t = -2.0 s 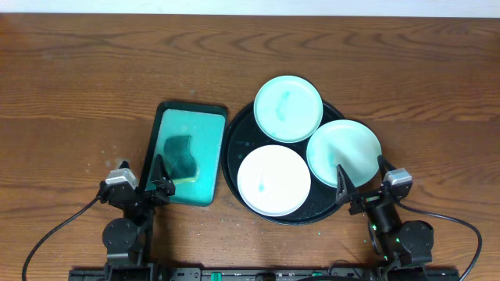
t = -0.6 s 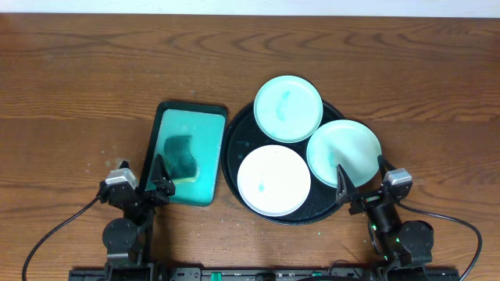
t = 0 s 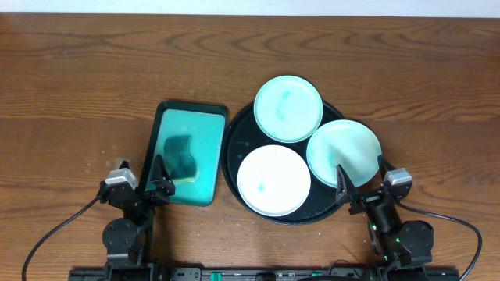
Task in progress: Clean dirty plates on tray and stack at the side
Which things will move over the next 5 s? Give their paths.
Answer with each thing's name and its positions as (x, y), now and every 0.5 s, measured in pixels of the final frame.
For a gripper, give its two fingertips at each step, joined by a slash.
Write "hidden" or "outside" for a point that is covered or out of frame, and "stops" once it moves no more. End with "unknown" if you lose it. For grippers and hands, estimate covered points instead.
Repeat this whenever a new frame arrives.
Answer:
green and yellow sponge: (180, 159) (180, 159) (180, 159) (180, 159) (180, 159) (180, 159) (181, 160) (182, 162) (182, 158) (218, 157) (262, 166)
robot's left gripper: (128, 162)/(159, 156) (137, 159)/(167, 156) (132, 136)/(164, 128) (144, 146)/(175, 135) (147, 155)/(177, 144) (151, 162)/(178, 151) (164, 165)/(188, 156) (182, 161)/(184, 160) (176, 147)/(178, 147) (218, 142)/(220, 142) (272, 177)/(274, 177)
robot's right gripper: (340, 165)/(378, 157) (348, 159)/(389, 149) (345, 138)/(389, 122) (321, 129)/(351, 121) (302, 188)/(317, 188) (307, 182)/(307, 182) (307, 175)/(307, 175) stops

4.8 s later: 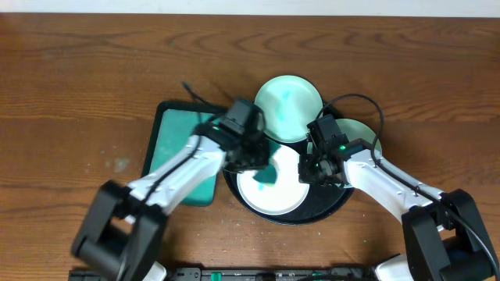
white plate: (273, 180) (272, 177) (272, 174) (273, 171) (273, 171) (273, 171) (273, 170) (273, 170) (273, 169) stops
mint green plate: (344, 154) (345, 157) (347, 161) (349, 164) (349, 164) (349, 164) (349, 164) (349, 165) (350, 166) (349, 168) (348, 171)
mint green plate: (288, 108) (292, 108) (298, 109) (304, 109) (304, 109) (305, 109) (305, 109) (306, 109) (307, 109) (309, 110) (312, 110)
green and yellow sponge: (266, 162) (255, 172) (268, 169) (284, 161) (260, 158) (275, 158) (264, 158) (265, 161) (275, 170) (259, 168) (266, 156)
robot's left gripper: (265, 161)/(267, 161) (252, 182)/(254, 182) (263, 163)/(265, 162) (291, 163)/(293, 162) (256, 156)/(257, 156) (277, 155)/(279, 155) (276, 161)/(278, 161) (261, 152)/(263, 152) (285, 179)/(286, 179) (242, 164)/(244, 163) (268, 152)/(269, 152)

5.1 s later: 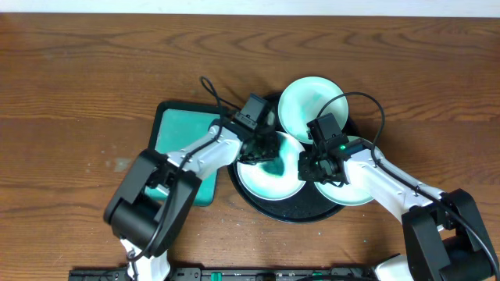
white plate: (271, 165) (273, 168) (273, 168) (275, 168) (230, 106) (193, 112) (187, 103) (192, 105) (205, 112) (218, 120) (394, 87)
green and yellow sponge: (273, 156) (289, 176) (257, 173) (224, 142) (170, 150) (162, 156) stops
robot's left gripper: (276, 155)/(278, 155) (292, 179)/(294, 178) (256, 176)/(258, 175) (221, 141)/(223, 141) (158, 143)/(160, 142) (148, 150)/(150, 149) stops
robot's right gripper: (307, 171)/(307, 171) (308, 170)/(308, 170) (308, 170)/(308, 170) (309, 166)/(309, 166) (266, 90)/(266, 90) (222, 91)/(222, 91) (213, 88)/(213, 88) (216, 86)/(216, 86) (217, 84)/(217, 84) (249, 98)/(249, 98) (437, 104)/(437, 104)

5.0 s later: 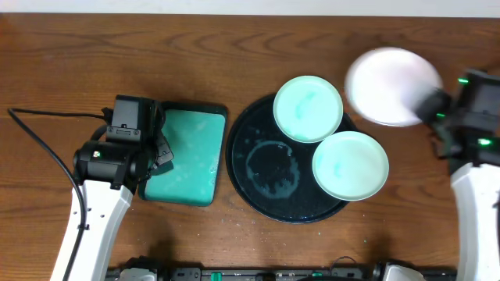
white plate: (394, 87) (426, 138) (420, 138) stops
mint green plate: (350, 166) (350, 166) (350, 166) (343, 162) (308, 165) (286, 171) stops
mint green plate: (308, 109) (308, 109) (308, 109) (300, 105) stops
green and yellow sponge: (162, 156) (162, 156) (162, 156) (164, 156) (165, 156) (167, 155) (173, 155) (182, 154) (189, 154) (191, 156) (220, 146)
robot's left gripper: (149, 151)/(151, 150) (149, 151)/(151, 150) (149, 151)/(151, 150) (151, 151)/(153, 150) (151, 151)/(154, 150) (155, 151)/(157, 150) (169, 147)/(171, 147) (183, 152)/(185, 152) (184, 151)/(186, 150) (187, 155)/(189, 155) (189, 128)/(191, 128)
robot's right gripper: (437, 104)/(437, 104) (458, 157)/(458, 157) (395, 138)/(410, 150) (376, 170)/(376, 170) (346, 162)/(346, 162) (314, 167)/(326, 167) (324, 143)/(335, 142) (328, 147)/(340, 146) (338, 148)/(350, 149) (328, 160)/(340, 161) (320, 165)/(320, 165)

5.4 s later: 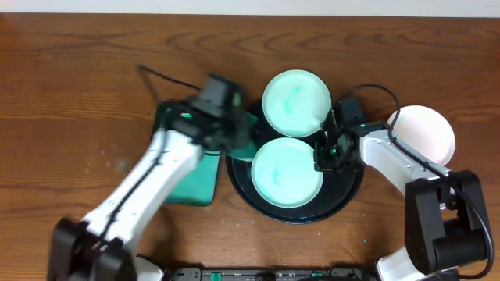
mint green plate: (287, 173) (287, 173) (284, 171) (282, 169) (282, 169) (280, 166) (280, 163) stops
mint green plate: (297, 104) (297, 104) (299, 103) (301, 102) (302, 102) (308, 102) (313, 102) stops
green and yellow sponge: (244, 138) (257, 157) (263, 165) (286, 167) (283, 174) (264, 165) (272, 160) (286, 167) (285, 175) (272, 166) (253, 156)
robot's left gripper: (242, 136)/(244, 135) (286, 167)/(288, 166) (253, 163)/(255, 163) (290, 161)/(292, 161) (286, 175)/(287, 175) (253, 162)/(255, 162) (276, 156)/(278, 156) (290, 164)/(291, 164) (292, 180)/(293, 180) (252, 159)/(254, 159) (285, 162)/(287, 162)

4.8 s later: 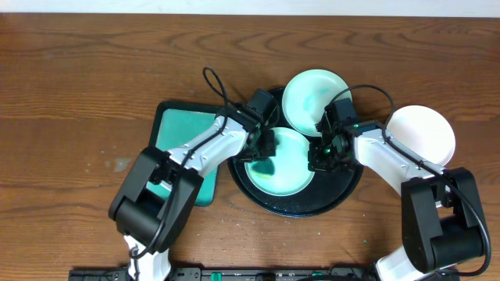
mint green plate: (280, 162) (280, 162) (280, 162) (280, 162) (282, 162) (243, 108) (193, 126) (189, 116) (190, 106) (194, 105) (195, 105)
green and yellow sponge: (263, 158) (238, 152) (212, 146) (186, 140) (180, 161) stops
robot's left gripper: (264, 155)/(266, 155) (296, 172)/(298, 172) (271, 168)/(273, 168) (183, 134)/(185, 134) (167, 151)/(188, 144) (145, 138)/(176, 127) (139, 140)/(171, 129) stops
robot's right gripper: (313, 167)/(313, 167) (313, 167)/(313, 167) (313, 167)/(313, 167) (313, 166)/(313, 166) (315, 166)/(315, 166) (283, 98)/(283, 98) (226, 107)/(226, 107) (218, 105)/(218, 105) (217, 99)/(217, 99) (220, 98)/(220, 98) (222, 98)/(222, 98)

